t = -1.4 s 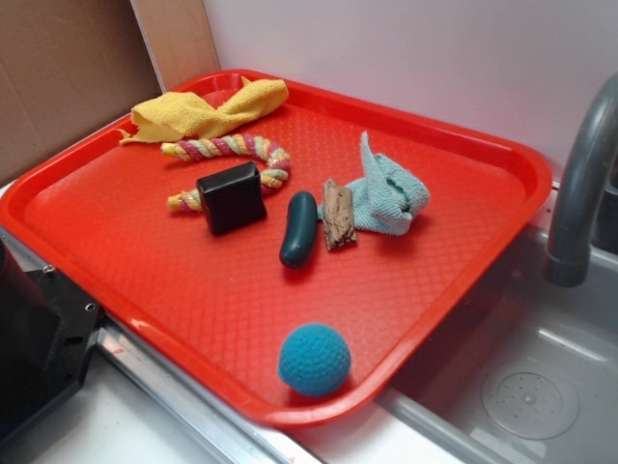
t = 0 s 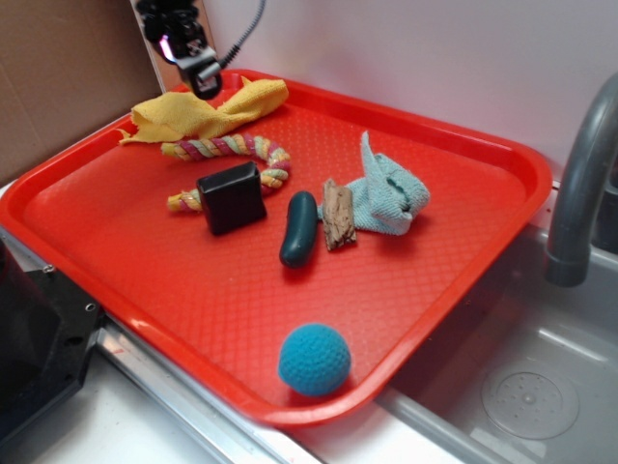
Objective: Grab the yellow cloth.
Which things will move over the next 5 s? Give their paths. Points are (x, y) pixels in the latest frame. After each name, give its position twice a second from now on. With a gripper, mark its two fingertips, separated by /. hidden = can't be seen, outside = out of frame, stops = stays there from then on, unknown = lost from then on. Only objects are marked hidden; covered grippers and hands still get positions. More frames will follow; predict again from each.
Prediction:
yellow cloth: (203, 113) (203, 113) (203, 113) (203, 114) (204, 113) (205, 113) (207, 112) (209, 108) (210, 107) (150, 49) hidden
robot's right gripper: (180, 62)/(208, 88) (190, 67)/(215, 93) (192, 77)/(217, 104) (199, 97)/(224, 121) (207, 96)/(231, 119) (202, 116)/(221, 140) (207, 111)/(228, 134) (218, 112)/(231, 125) (217, 118)/(224, 125) (182, 54)/(192, 59) outside

